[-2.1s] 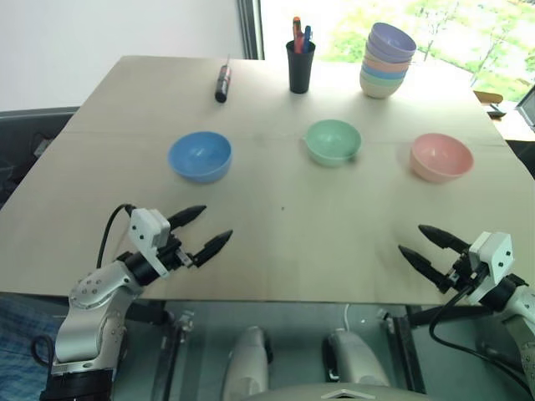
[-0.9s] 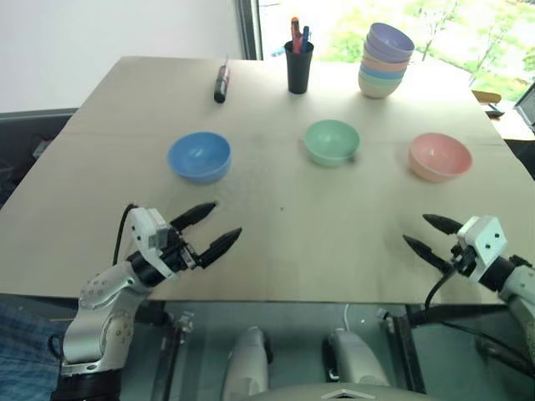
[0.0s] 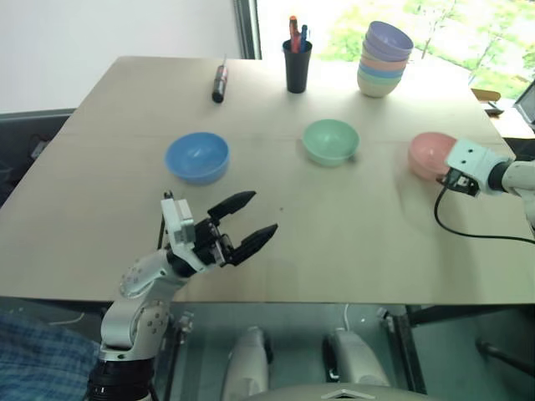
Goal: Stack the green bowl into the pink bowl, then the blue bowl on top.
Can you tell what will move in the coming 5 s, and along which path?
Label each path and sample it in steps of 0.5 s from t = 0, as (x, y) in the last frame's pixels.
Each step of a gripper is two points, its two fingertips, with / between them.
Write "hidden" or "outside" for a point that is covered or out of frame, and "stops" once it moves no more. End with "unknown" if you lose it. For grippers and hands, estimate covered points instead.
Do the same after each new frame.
pink bowl: (441, 157) (440, 153) (405, 156) (329, 198) (316, 204) stops
green bowl: (331, 142) (331, 142) (331, 142) (331, 142) (331, 142) (331, 142) (331, 142) (331, 142) (331, 142) (328, 133) (323, 122)
left gripper: (256, 192)/(278, 224) (250, 194)/(275, 225) (239, 194)/(265, 225) (222, 200)/(247, 230) (202, 221)/(227, 252) (201, 208)/(228, 234) (200, 186)/(231, 206) (200, 171)/(234, 191) (200, 162)/(236, 184) (204, 162)/(239, 185) (210, 163)/(244, 187)
right gripper: (443, 159)/(435, 178) (439, 162)/(434, 176) (409, 168)/(407, 178) (339, 213)/(339, 225) (314, 216)/(323, 232) (343, 188)/(354, 226) (365, 152)/(372, 188) (357, 134)/(361, 167) (338, 131)/(343, 164) (335, 135)/(339, 157) (334, 138)/(337, 151)

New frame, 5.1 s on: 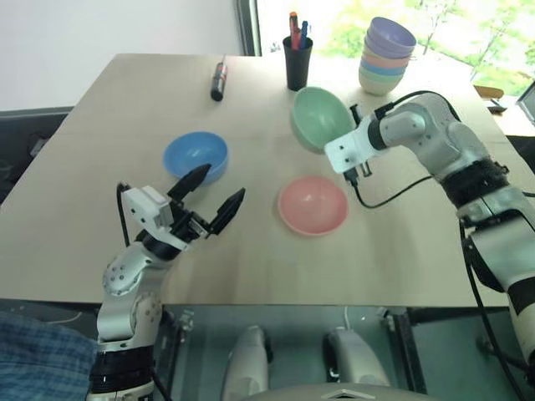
green bowl: (323, 120) (315, 171) (317, 204) stops
blue bowl: (198, 157) (198, 157) (198, 157) (198, 157) (198, 157) (198, 157) (191, 154) (192, 148) (270, 147) (321, 163) (325, 174)
left gripper: (211, 164)/(245, 188) (218, 178)/(246, 206) (227, 200)/(246, 233) (215, 184)/(236, 217) (199, 165)/(224, 195) (187, 157)/(215, 187) (185, 163)/(206, 189) (199, 163)/(211, 176) (266, 170)/(273, 182) (308, 189)/(311, 200) (295, 175)/(301, 193)
right gripper: (334, 139)/(337, 150) (328, 183)/(333, 196) (326, 208)/(334, 223) (343, 178)/(349, 212) (367, 143)/(360, 184) (381, 122)/(365, 167) (380, 125)/(363, 170) (382, 129)/(365, 173) (377, 133)/(362, 178) (395, 144)/(378, 187) (408, 155)/(390, 197)

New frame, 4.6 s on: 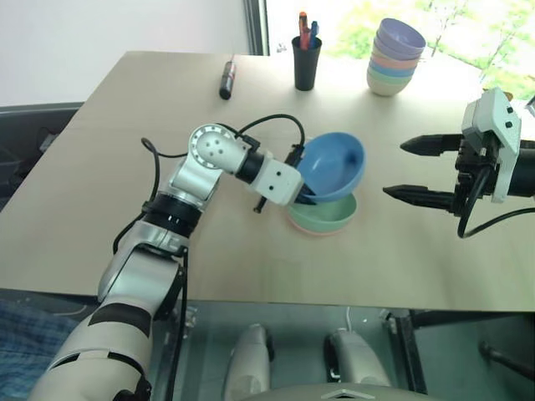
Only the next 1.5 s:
blue bowl: (329, 167) (324, 175) (319, 184) (314, 190)
left gripper: (315, 193)/(317, 204) (289, 171)/(297, 190) (264, 149)/(276, 177) (231, 138)/(250, 170)
right gripper: (400, 146)/(382, 190) (410, 157)/(392, 198) (420, 168)/(403, 207) (435, 180)/(416, 217)

